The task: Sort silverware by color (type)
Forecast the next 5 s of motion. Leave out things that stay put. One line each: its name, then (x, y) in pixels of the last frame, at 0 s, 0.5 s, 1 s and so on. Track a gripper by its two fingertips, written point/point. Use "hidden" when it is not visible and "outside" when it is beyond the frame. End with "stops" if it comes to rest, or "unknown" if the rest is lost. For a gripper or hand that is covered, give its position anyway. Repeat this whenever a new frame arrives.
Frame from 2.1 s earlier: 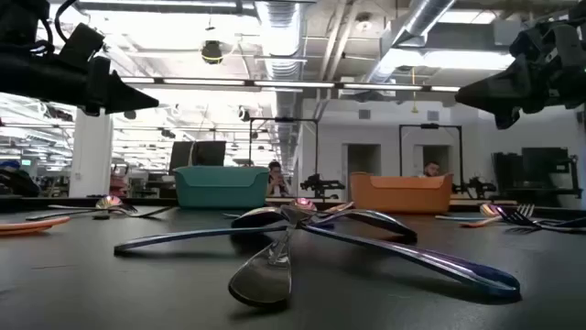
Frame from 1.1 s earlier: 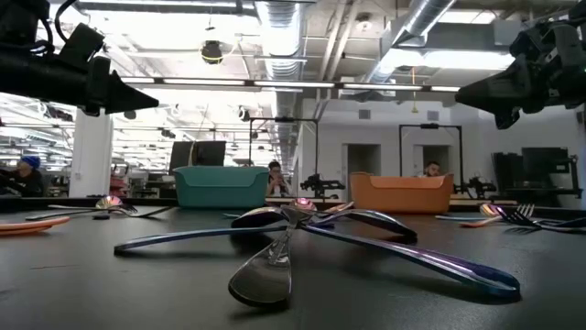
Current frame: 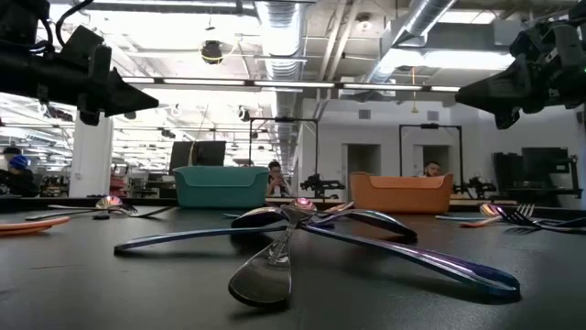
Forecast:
iridescent spoon: (513, 214) (513, 214) (513, 214) (513, 214) (513, 214) (513, 214) (513, 214) (513, 214) (513, 214) (492, 208) (428, 173)
orange-handled fork: (498, 218) (498, 218) (498, 218) (498, 218) (498, 218) (498, 218) (498, 218) (498, 218) (498, 218) (492, 218) (457, 217)
iridescent fork: (548, 223) (548, 223) (548, 223) (548, 223) (548, 223) (548, 223) (548, 223) (548, 223) (548, 223) (549, 223) (524, 221)
blue-handled utensil: (490, 219) (490, 219) (490, 219) (490, 219) (490, 219) (490, 219) (490, 219) (490, 219) (490, 219) (486, 220) (472, 221)
robot's left gripper: (157, 104)/(157, 104) (157, 104)/(157, 104) (157, 104)/(157, 104) (168, 91)/(170, 87) (191, 97)/(194, 92) (193, 122)/(196, 118) (191, 142)/(195, 140) (191, 145)/(195, 142) (192, 133)/(198, 132) (194, 136)/(200, 134) (193, 139)/(199, 137)
robot's right gripper: (460, 95)/(457, 101) (456, 81)/(454, 86) (454, 74)/(453, 80) (434, 86)/(434, 93) (419, 112)/(422, 115) (468, 181)/(473, 180) (476, 199)/(483, 197) (480, 200)/(487, 199) (483, 208)/(489, 209) (471, 204)/(471, 204) (407, 136)/(407, 136)

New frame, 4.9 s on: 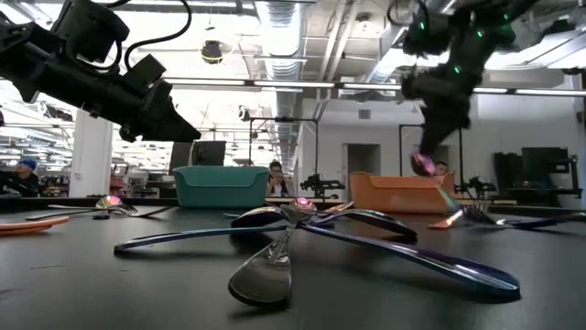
iridescent spoon: (436, 182) (397, 136) hidden hidden hidden hidden hidden hidden hidden hidden hidden
orange-handled fork: (459, 216) (449, 220) (449, 220) (449, 220) (449, 220) (449, 220) (396, 204) (339, 165) (297, 138) (276, 132) (206, 135)
blue-handled utensil: (481, 221) (439, 220) stops
robot's left gripper: (193, 139)/(199, 137) (192, 141)/(198, 139) (190, 146)/(196, 143) (189, 151)/(194, 148) (191, 146)/(196, 142) (194, 140)/(199, 135) (214, 115)/(217, 107) (283, 123)/(291, 116) (320, 132)/(325, 127) (291, 144)/(291, 144) (213, 143)/(213, 143)
robot's right gripper: (416, 150)/(416, 150) (395, 95)/(396, 95) (398, 135)/(399, 133) (402, 137)/(408, 137) (460, 196)/(467, 198) (458, 213)/(463, 216) (407, 179)/(407, 179) (351, 109)/(351, 109) (350, 103)/(350, 103) (347, 98)/(349, 101) (337, 95)/(341, 101)

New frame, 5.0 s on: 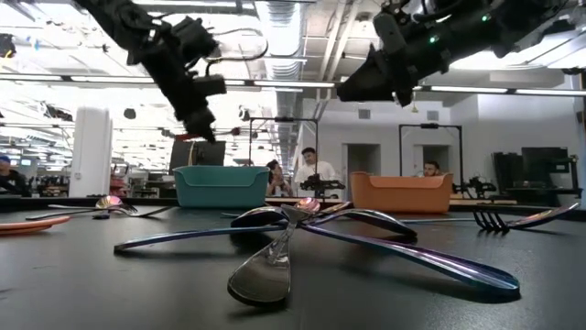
robot's left gripper: (213, 143)/(213, 143) (222, 160)/(222, 164) (186, 181)/(184, 186) (205, 131)/(207, 132) (183, 130)/(181, 126) (161, 127)/(159, 121) (163, 152)/(161, 147) (215, 144)/(217, 140) (228, 145)/(232, 144) (215, 160)/(220, 158) (238, 143)/(239, 138)
robot's right gripper: (337, 95)/(341, 101) (322, 110)/(327, 116) (322, 107)/(327, 114) (321, 109)/(326, 117) (322, 91)/(324, 101) (323, 107)/(326, 118) (337, 163)/(337, 169) (363, 182)/(360, 181) (338, 155)/(341, 154) (337, 144)/(341, 144) (326, 121)/(332, 128)

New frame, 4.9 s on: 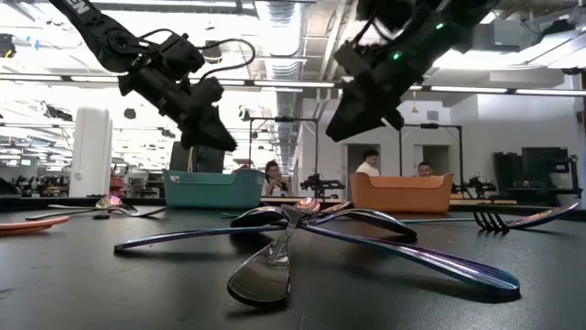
iridescent spoon: (270, 228) (270, 228) (270, 228) (283, 228) (348, 224) (388, 223) (396, 154) (508, 130) hidden hidden hidden
iridescent spoon: (389, 248) (389, 248) (389, 248) (390, 248) (391, 248) (391, 248) (380, 238) (384, 240) stops
glossy black fork: (273, 259) (273, 259) (273, 259) (274, 259) (275, 259) (273, 259) (277, 231) (267, 258) (266, 264) stops
robot's left gripper: (235, 148)/(236, 144) (250, 111)/(250, 105) (241, 95)/(242, 86) (243, 105)/(245, 98) (247, 117)/(250, 113) (247, 117)/(250, 114) (249, 112)/(253, 108) (249, 114)/(253, 112) (249, 118)/(253, 116) (253, 113)/(258, 110) (253, 113)/(258, 110)
robot's right gripper: (327, 131)/(333, 137) (347, 85)/(346, 100) (331, 164)/(326, 172) (373, 226)/(356, 221) (405, 209)/(388, 210) (413, 246)/(393, 242) (390, 153)/(389, 155) (560, 111)/(560, 113) outside outside outside

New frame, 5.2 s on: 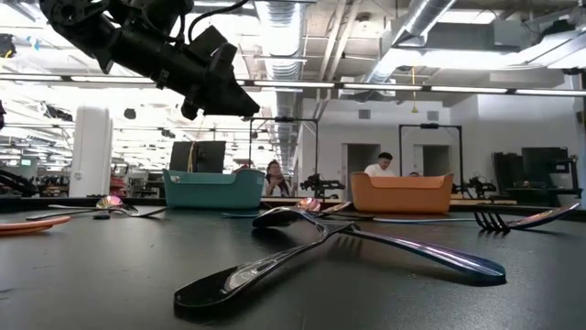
robot's left gripper: (253, 113)/(258, 110) (254, 116)/(258, 112) (253, 118)/(257, 114) (251, 120)/(255, 117) (250, 124)/(254, 121) (248, 126)/(252, 123) stops
robot's right gripper: outside outside/(584, 121) outside outside outside outside outside outside outside outside outside

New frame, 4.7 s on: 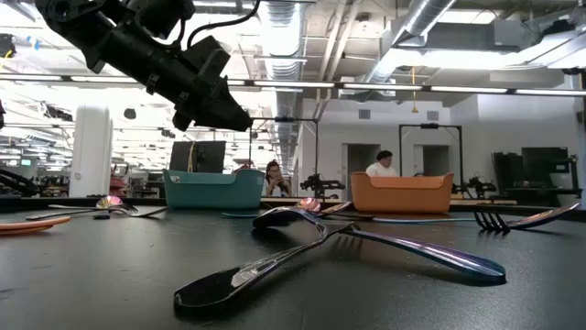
robot's left gripper: (246, 128)/(250, 125) (246, 128)/(250, 125) (245, 130)/(249, 127) (242, 132)/(245, 129) (237, 135)/(240, 132) (235, 136)/(239, 133) (238, 125)/(241, 120) (229, 118)/(232, 112) (252, 99)/(255, 93) (225, 138)/(227, 131) (249, 142)/(253, 141)
robot's right gripper: outside outside outside outside outside (561, 152)/(561, 152) (445, 145)/(448, 144) (408, 153)/(412, 156) (394, 155)/(400, 159) (406, 123)/(411, 129) (370, 158)/(377, 157)

